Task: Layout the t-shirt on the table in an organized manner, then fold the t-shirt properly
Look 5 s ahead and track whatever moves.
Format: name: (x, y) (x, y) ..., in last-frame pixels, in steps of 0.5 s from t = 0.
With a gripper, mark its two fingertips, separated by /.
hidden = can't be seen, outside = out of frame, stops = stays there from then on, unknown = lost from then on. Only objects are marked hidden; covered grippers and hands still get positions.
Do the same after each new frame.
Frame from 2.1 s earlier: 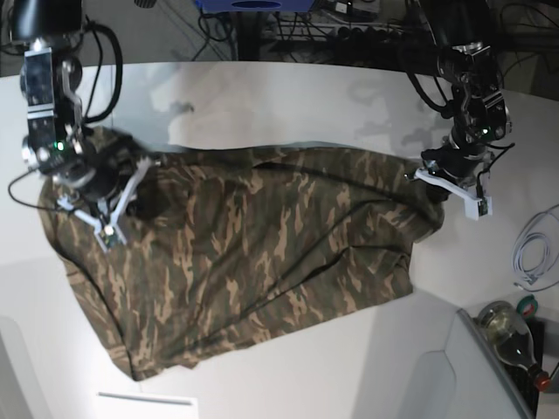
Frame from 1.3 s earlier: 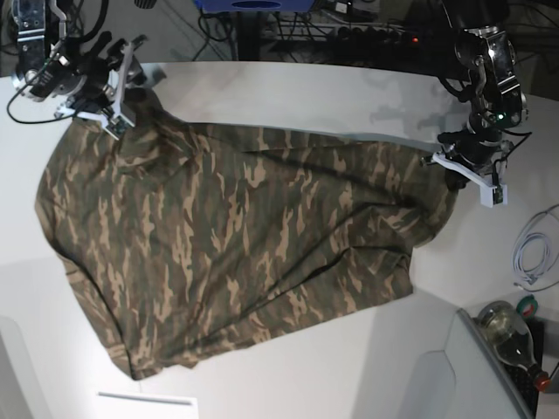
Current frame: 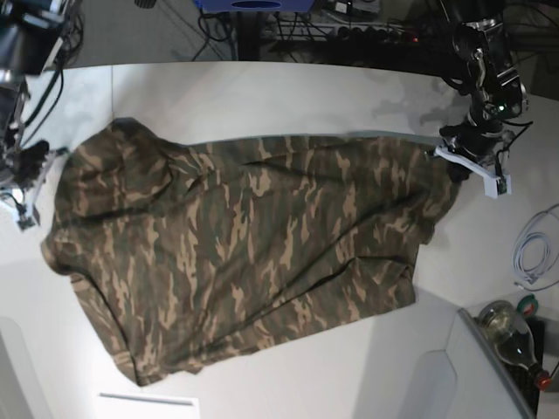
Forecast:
camouflage t-shirt: (225, 239) (225, 239) (223, 233) (221, 228) (218, 222) (220, 231) (221, 249) (218, 256) (217, 255) (217, 253) (217, 246)
robot's left gripper: (455, 178)/(454, 178) (459, 180)/(458, 180) (460, 178)/(459, 179) (462, 175)/(461, 176) (462, 176)/(461, 177) (461, 178)/(460, 178) (436, 205)/(435, 205) (429, 209)/(428, 210) (439, 208)/(437, 208) (440, 207)/(439, 207) (444, 197)/(443, 197)
robot's right gripper: (45, 190)/(40, 192) (160, 186)/(121, 208) (140, 187)/(139, 188) (107, 126)/(105, 127) (139, 87)/(121, 99) (79, 146)/(78, 147) (84, 213)/(82, 214) (89, 207)/(57, 220) (134, 195)/(105, 208) (126, 192)/(123, 193) (191, 132)/(188, 134)

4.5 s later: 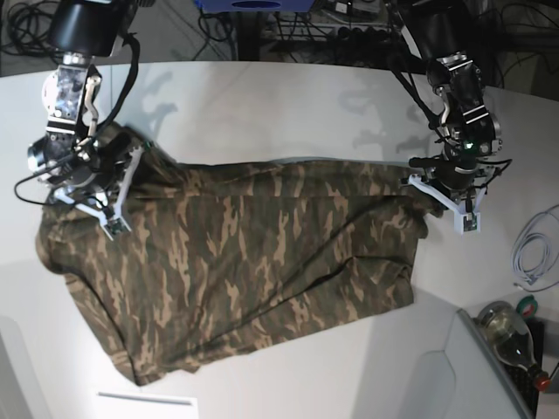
camouflage t-shirt: (217, 253) (217, 246) (217, 239) (217, 238) (218, 236) (223, 219) (222, 218) (209, 261) (208, 292) (220, 292) (255, 279)
robot's left gripper: (440, 207)/(439, 207) (444, 197)/(443, 197) (455, 199)/(454, 199) (454, 184)/(453, 184) (451, 180)/(450, 180) (459, 157)/(458, 157) (468, 150)/(467, 150) (377, 403)/(376, 403) (381, 343)/(380, 343) (400, 298)/(399, 298) (422, 212)/(420, 212)
robot's right gripper: (126, 192)/(123, 193) (191, 132)/(188, 134) (179, 140)/(144, 157) (139, 111)/(113, 105) (158, 139)/(135, 133) (113, 104)/(112, 104) (93, 122)/(91, 122) (33, 365)/(31, 365) (64, 267)/(62, 267) (148, 218)/(146, 218) (123, 192)/(121, 193)

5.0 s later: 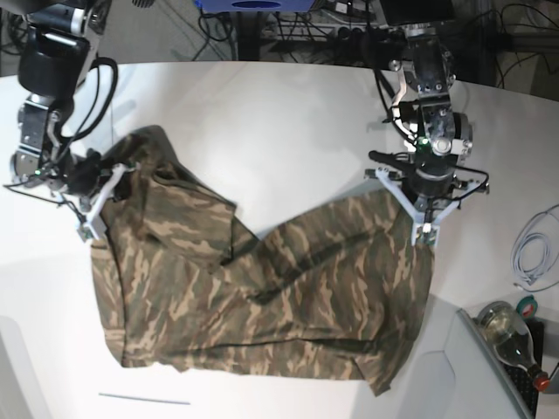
camouflage t-shirt: (255, 279) (236, 248) (225, 230) (224, 232) (224, 231) (224, 231) (223, 223) (212, 228) (179, 294) (156, 371) (192, 308)
robot's left gripper: (422, 212)/(420, 212) (409, 134)/(408, 134) (412, 136)/(411, 135) (423, 146)/(422, 146) (425, 147)/(423, 147) (425, 147)/(423, 147) (424, 144)/(423, 144) (420, 173)/(418, 172) (359, 369)/(358, 369) outside (353, 254)/(352, 254)
robot's right gripper: (123, 192)/(121, 193) (48, 173)/(47, 173) (43, 152)/(19, 145) (112, 125)/(91, 111) (135, 137)/(118, 129) (122, 150)/(109, 144) (104, 153)/(104, 153) (75, 138)/(74, 138) (49, 360)/(48, 360) outside (28, 204)/(27, 204)

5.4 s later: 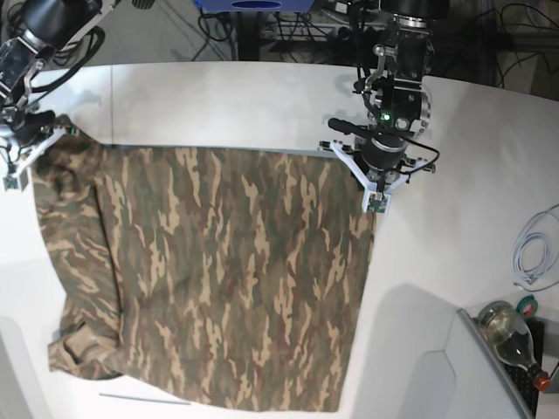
camouflage t-shirt: (208, 267) (172, 309) (136, 351) (100, 393) (96, 409) (189, 295) (206, 256) (220, 237) stops
robot's left gripper: (367, 188)/(366, 188) (398, 215)/(396, 214) (377, 295)/(376, 295) outside outside (372, 253)/(370, 253) (404, 174)/(403, 174) (417, 156)/(415, 156) (475, 142)/(433, 144) (401, 203)/(401, 203) (405, 201)/(405, 201)
robot's right gripper: (44, 155)/(43, 155) (26, 111)/(26, 111) (29, 211)/(29, 211) outside outside (35, 182)/(34, 182) (49, 130)/(48, 130) (63, 107)/(44, 107) (26, 133)/(2, 126) (50, 212)/(29, 206) (63, 209)/(44, 203)

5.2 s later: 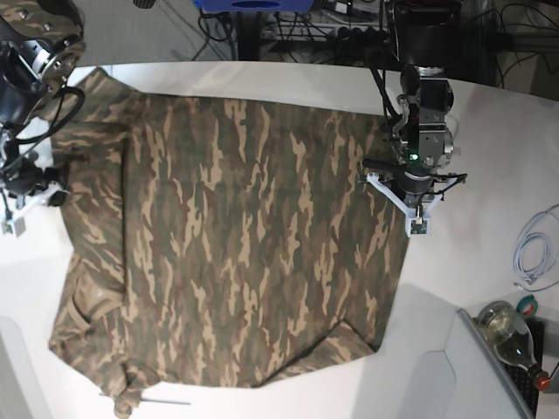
camouflage t-shirt: (224, 236) (224, 236) (227, 236) (220, 234) (213, 233) (208, 229) stops
robot's left gripper: (405, 200)/(405, 200) (406, 200)/(406, 200) (409, 199)/(409, 199) (412, 191)/(411, 191) (412, 192)/(412, 192) (421, 192)/(421, 192) (426, 158)/(426, 158) (428, 157)/(428, 157) (456, 133)/(456, 133) (445, 106)/(419, 111) (411, 120)/(388, 124)
robot's right gripper: (59, 206)/(48, 203) (74, 214)/(49, 206) (75, 211)/(72, 210) (40, 174)/(37, 173) (37, 153)/(34, 151) (23, 141)/(8, 135) (58, 179)/(44, 177) (65, 210)/(64, 210) (48, 190)/(22, 186) (67, 151)/(29, 147) (45, 136)/(13, 124)

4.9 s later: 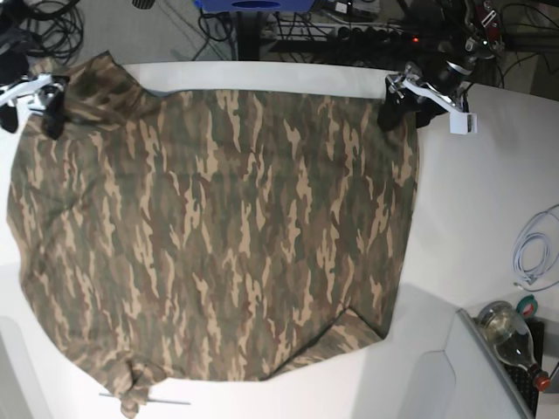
camouflage t-shirt: (205, 227) (205, 227) (205, 227) (207, 226) (215, 218) (213, 220) (212, 250) (209, 265) (208, 266) (209, 267) (213, 271)
robot's left gripper: (412, 120)/(386, 124) (400, 115)/(397, 116) (399, 115)/(398, 115) (402, 115)/(400, 115) (415, 111)/(414, 112) (430, 136)/(428, 136) (430, 194)/(429, 194) (410, 231)/(408, 231) (402, 239)/(400, 239) (402, 248)/(401, 248) (417, 249)/(415, 250)
robot's right gripper: (49, 141)/(14, 134) (51, 111)/(26, 96) (62, 115)/(37, 104) (67, 111)/(56, 107) (71, 97)/(70, 97) (63, 118)/(62, 118) (44, 195)/(42, 195) (60, 242)/(59, 242) (72, 247)/(71, 247) (76, 246)/(75, 246) (78, 252)/(77, 251)

